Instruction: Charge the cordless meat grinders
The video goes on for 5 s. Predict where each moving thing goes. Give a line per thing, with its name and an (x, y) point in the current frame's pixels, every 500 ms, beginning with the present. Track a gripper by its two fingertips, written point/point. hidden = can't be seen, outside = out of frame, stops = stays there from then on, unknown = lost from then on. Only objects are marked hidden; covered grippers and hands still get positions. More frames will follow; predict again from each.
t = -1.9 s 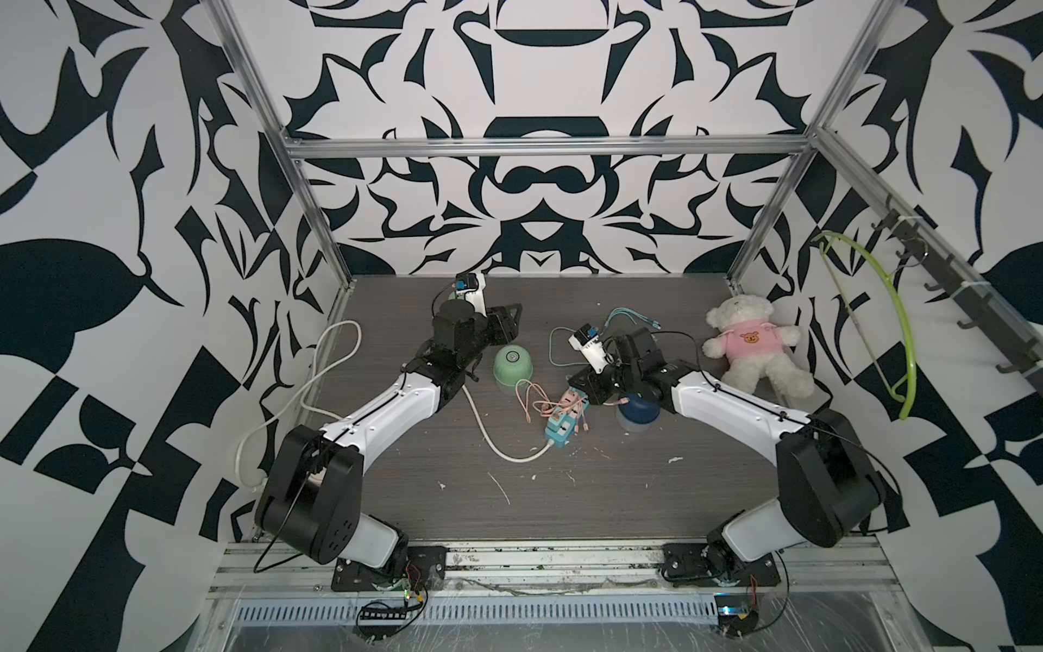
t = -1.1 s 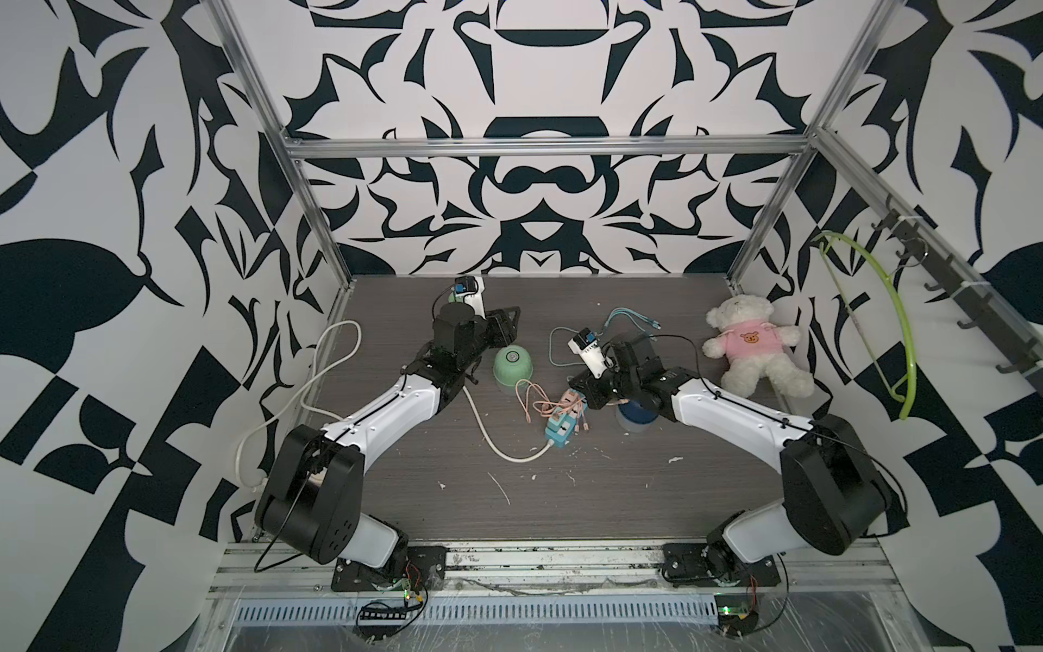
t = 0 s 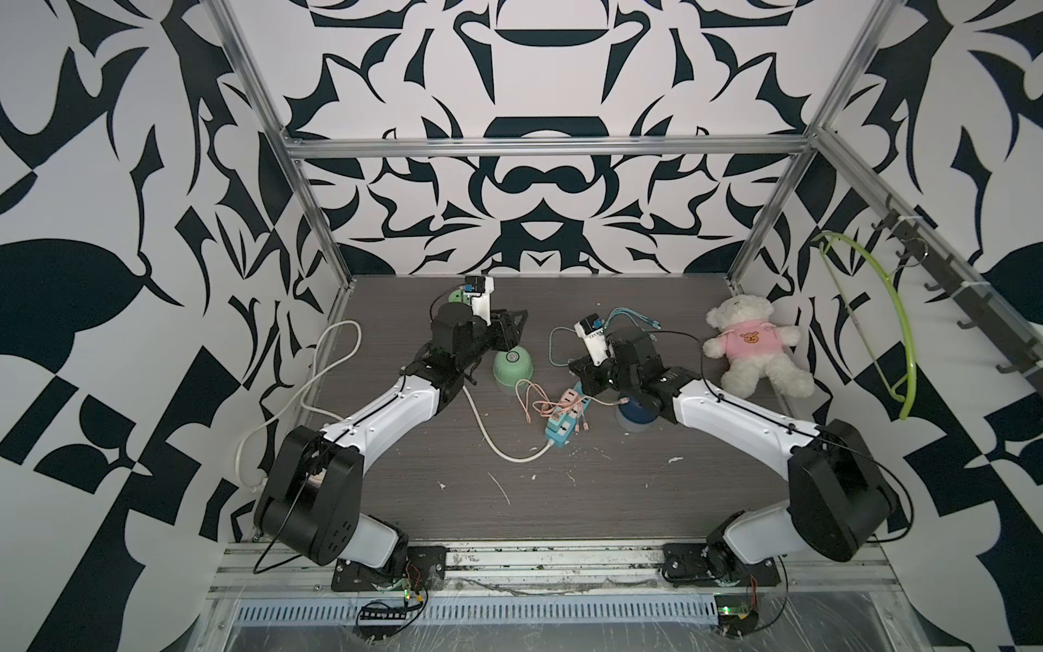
left gripper: (528, 311)/(520, 339) (566, 339)/(553, 358) (592, 349)/(579, 362) (592, 344)/(580, 360) (590, 339)/(579, 360) (591, 339)/(583, 352) (596, 343)/(593, 348) (594, 339)/(597, 355) (560, 323)/(561, 346) (531, 313)/(531, 337) (524, 313)/(526, 337)
right gripper: (569, 365)/(572, 370) (588, 342)/(591, 347) (593, 328)/(596, 333) (592, 326)/(595, 331) (600, 303)/(616, 321) (597, 328)/(600, 340) (596, 334)/(598, 341) (595, 337)/(597, 341) (584, 359)/(586, 363) (574, 377)/(577, 382) (572, 380)/(575, 385)

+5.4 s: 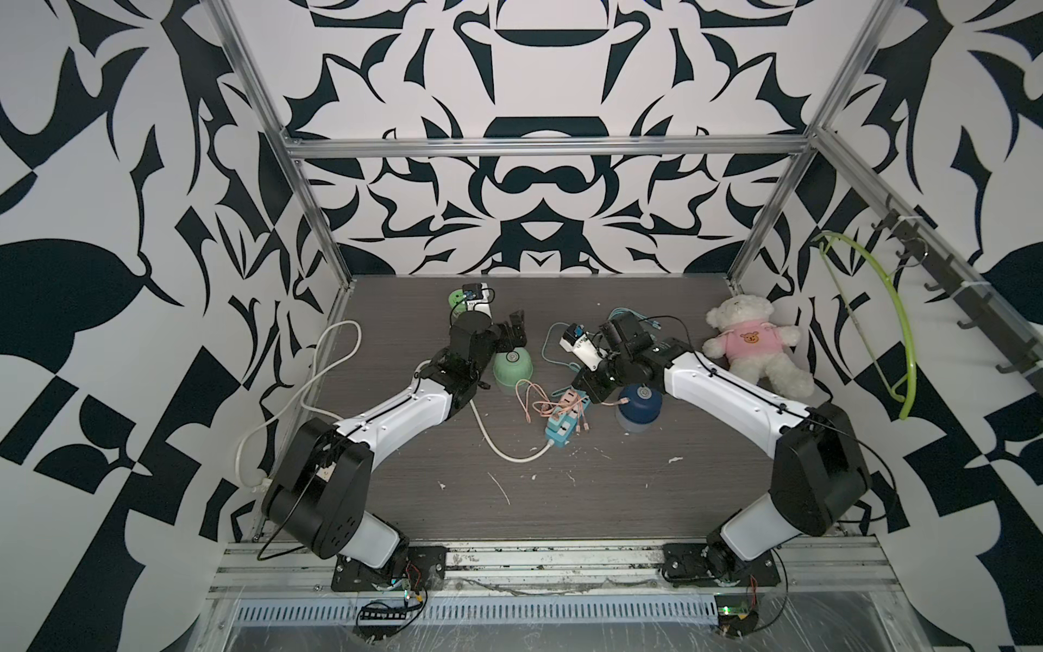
right gripper: (572, 381)/(575, 386) (569, 387)/(572, 391) (568, 388)/(572, 393) (565, 390)/(569, 395) (564, 393)/(569, 398) (564, 394)/(569, 399) (591, 368)/(600, 378) (642, 326)/(647, 333) stops

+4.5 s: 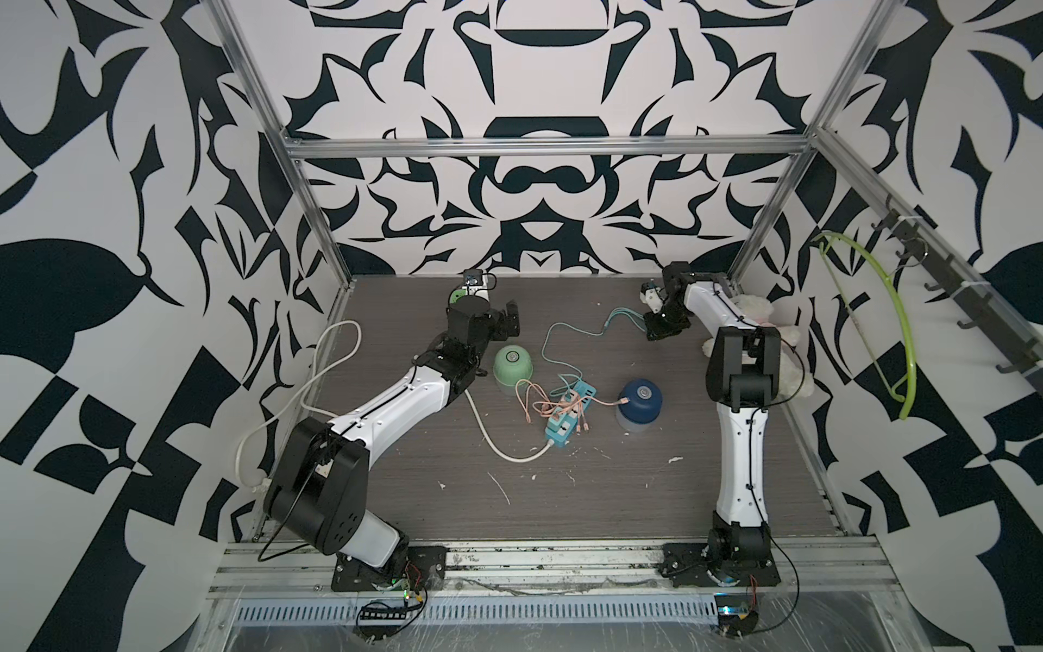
left gripper: (513, 302)/(518, 328) (526, 297)/(526, 324) (569, 302)/(556, 327) (599, 303)/(590, 321) (603, 297)/(595, 304) (597, 289)/(594, 293) (590, 281)/(589, 285) stops
right gripper: (644, 326)/(649, 339) (642, 326)/(649, 339) (621, 314)/(624, 319) (603, 292)/(607, 297) (596, 290)/(599, 295) (598, 281)/(605, 288) (591, 272)/(602, 284) (570, 275)/(580, 288) (572, 263)/(580, 276) stops

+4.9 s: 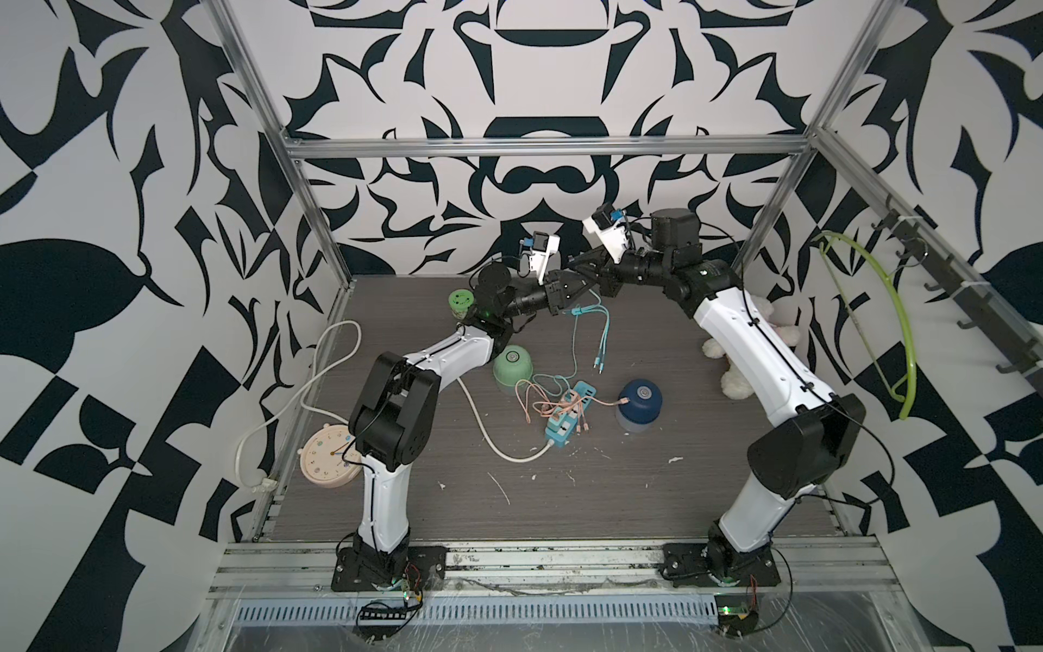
left gripper: (595, 279)/(595, 284) (580, 287)/(579, 292) (569, 295)/(567, 299) (567, 300)/(566, 305) stops
right gripper: (569, 264)/(574, 274) (570, 282)/(573, 289) (570, 298)/(571, 302) (566, 302)/(568, 307) (564, 306)/(566, 311) stops

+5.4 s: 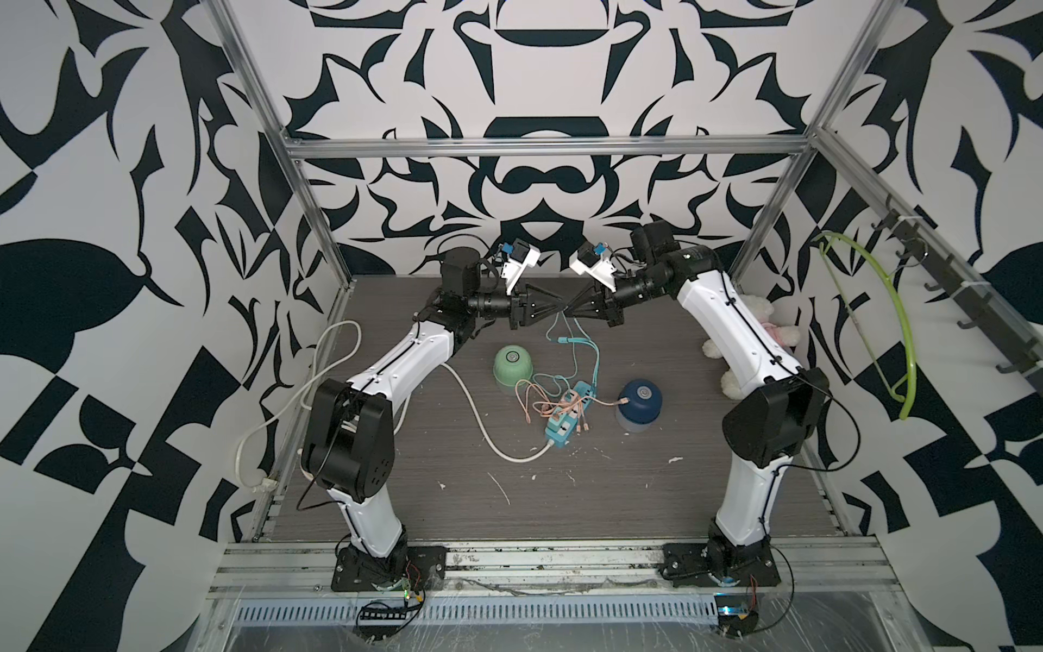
left gripper: (567, 302)/(566, 306) (567, 302)/(566, 306) (567, 302)/(566, 306) (567, 300)/(566, 305) (567, 300)/(566, 305) (570, 299)/(568, 304) (566, 286)/(564, 291) (564, 279)/(562, 284) stops
right gripper: (562, 310)/(564, 315) (562, 310)/(564, 315) (562, 310)/(564, 315) (561, 310)/(563, 315) (561, 310)/(562, 316) (559, 302)/(561, 316) (562, 309)/(567, 321) (564, 307)/(569, 316) (563, 297)/(567, 305) (562, 287)/(564, 294) (562, 285)/(564, 290)

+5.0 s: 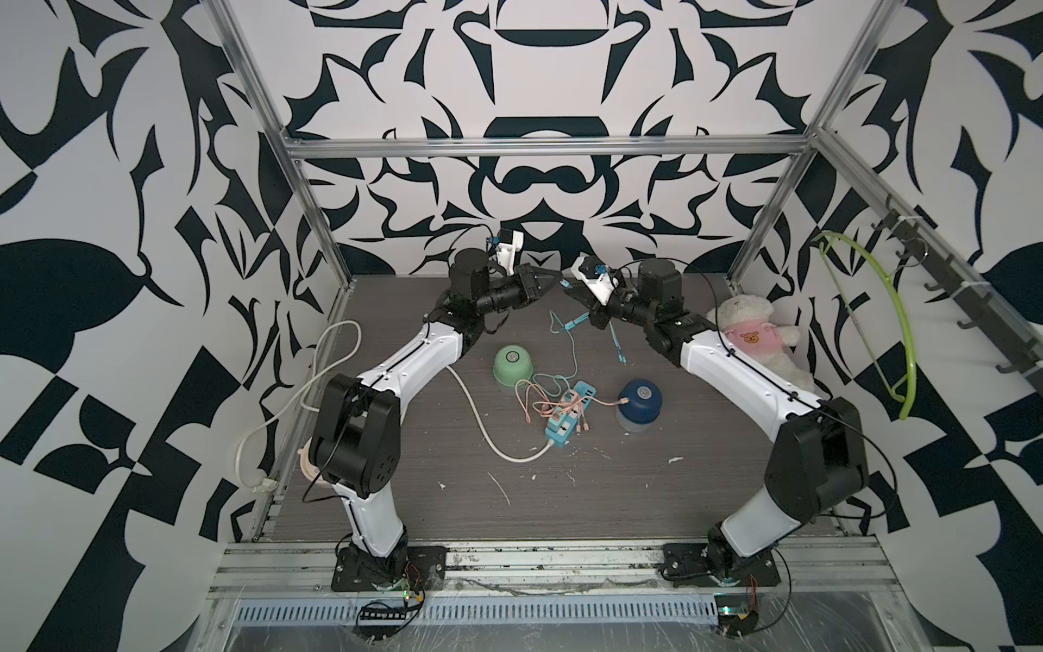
teal charging cable: (580, 331) (576, 349) (569, 375) (565, 383) stops
left gripper: (562, 274)/(561, 279) (526, 282)/(532, 297) (490, 304)/(499, 319) (495, 320)/(507, 339) (497, 331)/(510, 350) (497, 333)/(510, 352) (497, 333)/(510, 352) (497, 333)/(510, 352) (500, 333)/(513, 354) stops
right gripper: (562, 285)/(564, 290) (560, 312)/(563, 317) (551, 350)/(554, 355) (540, 358)/(543, 363) stops

